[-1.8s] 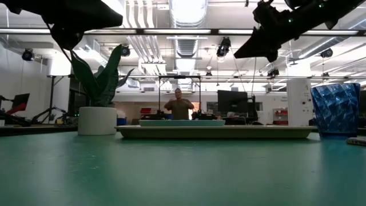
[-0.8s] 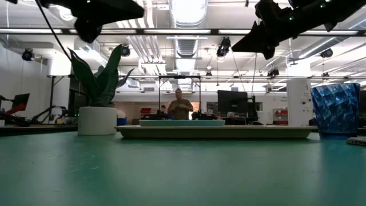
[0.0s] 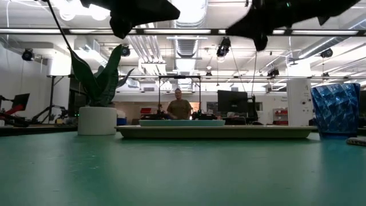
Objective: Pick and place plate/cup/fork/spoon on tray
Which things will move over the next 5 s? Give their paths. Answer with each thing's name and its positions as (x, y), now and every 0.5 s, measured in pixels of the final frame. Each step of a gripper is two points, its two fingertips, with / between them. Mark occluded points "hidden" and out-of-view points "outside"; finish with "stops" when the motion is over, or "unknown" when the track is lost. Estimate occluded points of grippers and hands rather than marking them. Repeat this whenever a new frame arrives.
robot's left gripper: (178, 14)/(178, 14) outside outside (164, 1)/(164, 1) (164, 2)/(164, 2) stops
robot's right gripper: (226, 28)/(226, 28) (221, 11)/(222, 11) (226, 53)/(226, 53) (231, 102)/(231, 102) (237, 127)/(237, 127) (238, 130)/(238, 130) (241, 124)/(241, 124) (243, 113)/(243, 113) (244, 129)/(244, 129) (240, 128)/(240, 128) (254, 122)/(254, 122)

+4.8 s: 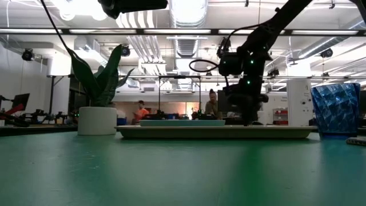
robot's right gripper: (245, 124)/(245, 124) (260, 122)/(260, 122) (257, 127)/(257, 127) (249, 127)/(249, 127) (248, 127)/(248, 127) (251, 127)/(251, 126) (248, 122)/(248, 122) (237, 118)/(237, 118) (233, 122)/(233, 122) (228, 126)/(228, 126) (234, 131)/(234, 131)

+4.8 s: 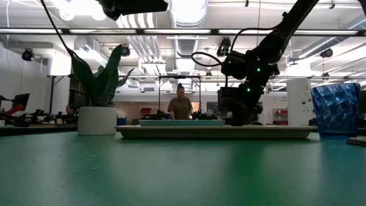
robot's right gripper: (232, 131)/(232, 131) (237, 128)/(237, 128) (238, 124)/(238, 124) (240, 128)/(240, 128) (243, 129)/(243, 129) (238, 120)/(238, 120) (241, 124)/(241, 124) (243, 128)/(243, 128) (249, 131)/(249, 131) (250, 121)/(250, 121) (230, 119)/(230, 119)

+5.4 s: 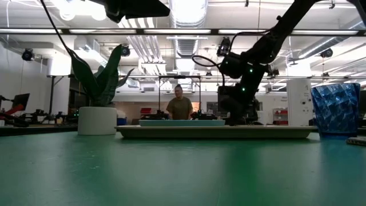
robot's left gripper: (168, 12)/(168, 12) (168, 13)/(168, 13) (155, 26)/(155, 26) (121, 17)/(121, 17) (99, 34)/(99, 34) (92, 42)/(92, 42) (93, 47)/(93, 47) (95, 53)/(95, 53) stops
robot's right gripper: (230, 124)/(230, 124) (233, 124)/(233, 124) (224, 94)/(224, 94) (243, 51)/(243, 51) (270, 46)/(270, 46) (280, 39)/(280, 39) (285, 36)/(285, 36) (283, 50)/(283, 50) (283, 58)/(283, 58) (282, 67)/(282, 67) (282, 67)/(282, 67)

